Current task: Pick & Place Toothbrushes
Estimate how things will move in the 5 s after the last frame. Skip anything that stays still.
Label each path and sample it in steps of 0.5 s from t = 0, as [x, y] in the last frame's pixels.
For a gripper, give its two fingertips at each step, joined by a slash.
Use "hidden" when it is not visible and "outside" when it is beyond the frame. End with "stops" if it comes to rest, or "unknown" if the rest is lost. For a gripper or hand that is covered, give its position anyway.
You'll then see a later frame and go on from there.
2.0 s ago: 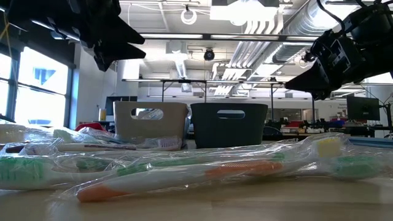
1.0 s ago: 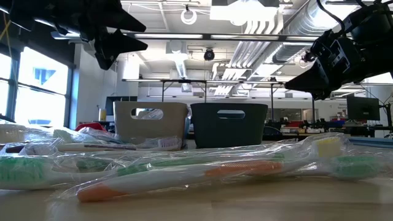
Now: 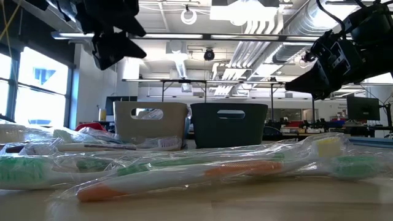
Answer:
wrapped blue toothbrush: [106, 139] [106, 139] [106, 139] [106, 139] [106, 139] [106, 139] [106, 139] [106, 139] [108, 140] [111, 139] [114, 138]
robot's left gripper: [145, 56]/[145, 36] [125, 73]/[125, 52] [66, 98]/[61, 92] [89, 99]/[81, 99] [97, 97]/[93, 95] [82, 118]/[77, 119] [98, 124]/[96, 126] [100, 126]/[96, 127] [95, 138]/[92, 140] [92, 141]/[90, 142] [84, 143]/[83, 143]

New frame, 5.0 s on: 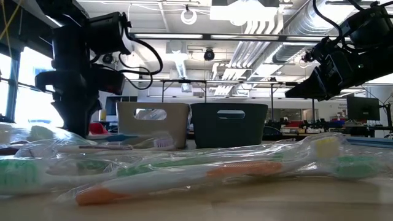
wrapped blue toothbrush: [114, 138] [122, 120] [145, 83] [194, 45] [187, 73] [178, 100] hidden hidden hidden hidden hidden
robot's left gripper: [84, 143]/[83, 143] [91, 124]/[91, 123] [101, 82]/[100, 81] [174, 60]/[174, 60] [177, 87]/[178, 87] [172, 114]/[174, 113] [170, 119]/[173, 119] [165, 120]/[178, 117] [169, 117]/[182, 112] [170, 111]/[182, 108] [174, 94]/[185, 89]

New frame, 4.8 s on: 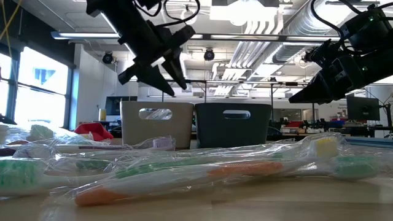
robot's left gripper: [173, 94]/[185, 89] [173, 95]/[183, 91] [180, 89]/[186, 86] [172, 72]/[175, 67] [142, 56]/[140, 51] [118, 58]/[113, 54] [106, 60]/[99, 54] [104, 58]/[96, 50] [104, 58]/[96, 51] [99, 70]/[91, 64] [99, 70]/[91, 64]
robot's right gripper: [290, 100]/[290, 100] [290, 100]/[290, 100] [290, 100]/[290, 100] [291, 103]/[291, 103] [291, 103]/[291, 103] [291, 102]/[291, 102] [291, 102]/[291, 102] [287, 93]/[287, 93] [280, 52]/[280, 52] [242, 41]/[242, 42] [193, 42]/[193, 42]

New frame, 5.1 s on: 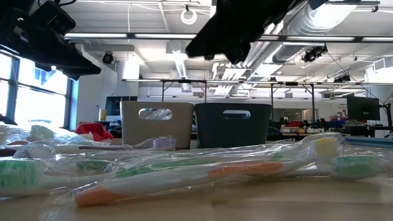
wrapped green toothbrush: [173, 161] [173, 161] [173, 161] [182, 161] [190, 159] [198, 156] [207, 122] [215, 79] [224, 36] [225, 52] [223, 84]
robot's right gripper: [189, 54]/[189, 54] [197, 89]/[197, 89] [196, 125]/[193, 131] [201, 159]/[199, 159] [199, 160]/[199, 158] [201, 159]/[201, 158] [196, 51]/[196, 53] outside [222, 11]/[222, 11] [240, 63]/[240, 63] [233, 83]/[233, 83]

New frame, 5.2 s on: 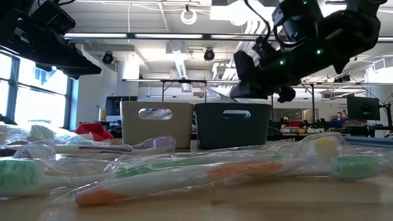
wrapped green toothbrush: [222, 96] [233, 113] hidden hidden hidden hidden hidden hidden hidden hidden hidden
robot's right gripper: [231, 95]/[232, 95] [228, 108]/[228, 108] [230, 115]/[230, 115] [228, 114]/[231, 115] [224, 81]/[227, 83] [233, 30]/[234, 33] [248, 4]/[249, 8] outside/[247, 4] outside [166, 16]/[166, 20] [158, 22]/[160, 29]

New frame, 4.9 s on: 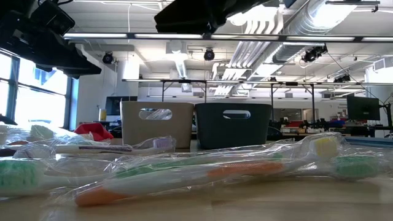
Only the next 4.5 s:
wrapped purple and white toothbrush: [115, 148] [115, 148] [115, 148] [115, 148] [115, 148] [115, 148] [118, 148] [125, 149] [129, 149] [134, 150]
beige basket: [157, 125] [157, 125] [157, 125] [152, 125] [147, 125] stops
robot's right gripper: [158, 21]/[159, 29] [155, 39]/[154, 45] [155, 107]/[154, 109] [154, 133]/[153, 130] [154, 140]/[153, 135] [151, 99]/[150, 97] [163, 145]/[159, 136] [171, 144]/[166, 136] [198, 155]/[188, 147] [197, 154]/[189, 148]

